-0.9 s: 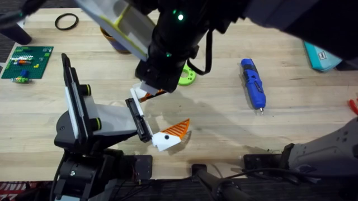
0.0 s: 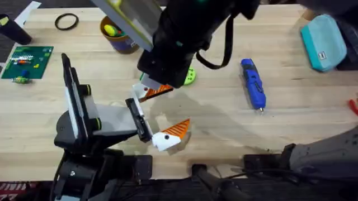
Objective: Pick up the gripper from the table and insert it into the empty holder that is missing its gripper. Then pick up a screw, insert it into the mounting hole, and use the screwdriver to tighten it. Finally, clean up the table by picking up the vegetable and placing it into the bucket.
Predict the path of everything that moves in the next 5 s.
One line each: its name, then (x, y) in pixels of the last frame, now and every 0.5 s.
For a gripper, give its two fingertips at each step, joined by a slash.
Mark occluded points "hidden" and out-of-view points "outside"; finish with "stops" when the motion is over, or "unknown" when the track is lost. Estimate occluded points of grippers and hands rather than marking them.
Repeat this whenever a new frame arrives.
right gripper: (166, 70)/(172, 56) (163, 72)/(169, 58) (160, 75)/(165, 61) (157, 75)/(163, 63) (156, 74)/(160, 64) (156, 74)/(159, 65) (154, 76)/(157, 67) (153, 76)/(155, 68) (152, 76)/(155, 68) (152, 77)/(155, 68) (151, 80)/(156, 65)

